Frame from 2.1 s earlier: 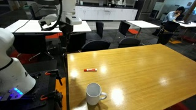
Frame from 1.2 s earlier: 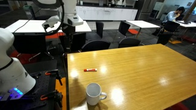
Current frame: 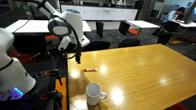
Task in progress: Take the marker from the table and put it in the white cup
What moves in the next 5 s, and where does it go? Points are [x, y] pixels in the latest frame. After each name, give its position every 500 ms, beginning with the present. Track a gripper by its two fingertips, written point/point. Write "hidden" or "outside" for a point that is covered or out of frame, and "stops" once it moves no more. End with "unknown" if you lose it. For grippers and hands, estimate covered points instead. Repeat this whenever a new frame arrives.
red and white marker: [90, 70] [90, 70] [90, 70] [90, 70] [90, 70] [90, 70] [90, 70] [90, 70] [91, 69] [91, 69] [91, 65]
gripper: [80, 63]/[80, 56] [81, 67]/[82, 59] [83, 68]/[85, 62] [85, 69]/[86, 63] [87, 70]/[88, 63] [88, 71]/[89, 64] [89, 71]/[89, 64] [90, 72]/[90, 66] [91, 71]/[91, 69] [92, 72]/[92, 70] [92, 68]/[92, 66]

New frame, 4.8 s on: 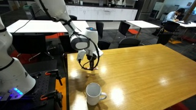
red and white marker: [92, 68] [90, 61] [91, 53] [94, 52] [99, 51] [104, 48] [109, 48] [113, 49] [112, 58] [111, 62] [107, 66]
gripper: [92, 70]/[92, 69] [91, 63]/[91, 61] [92, 55]/[92, 54] [95, 53]/[94, 52] [101, 52]/[100, 51] [105, 49]/[105, 48] [110, 45]/[110, 44] [113, 51]/[114, 50] [112, 62]/[114, 60] [111, 64]/[113, 62] [104, 70]/[108, 69]

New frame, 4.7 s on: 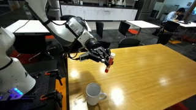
red and white marker: [110, 63] [105, 68] [100, 74] [99, 76] [97, 78] [96, 80] [95, 85] [94, 94] stops
gripper: [109, 65]/[112, 64] [102, 72]/[106, 71] [99, 76]/[102, 75] [97, 78]/[100, 78] [96, 81]/[99, 80] [95, 82]/[98, 82] [93, 82]/[99, 81] [89, 80]/[102, 79] [93, 72]/[106, 71] [100, 64]/[112, 61] [106, 57]/[112, 52]

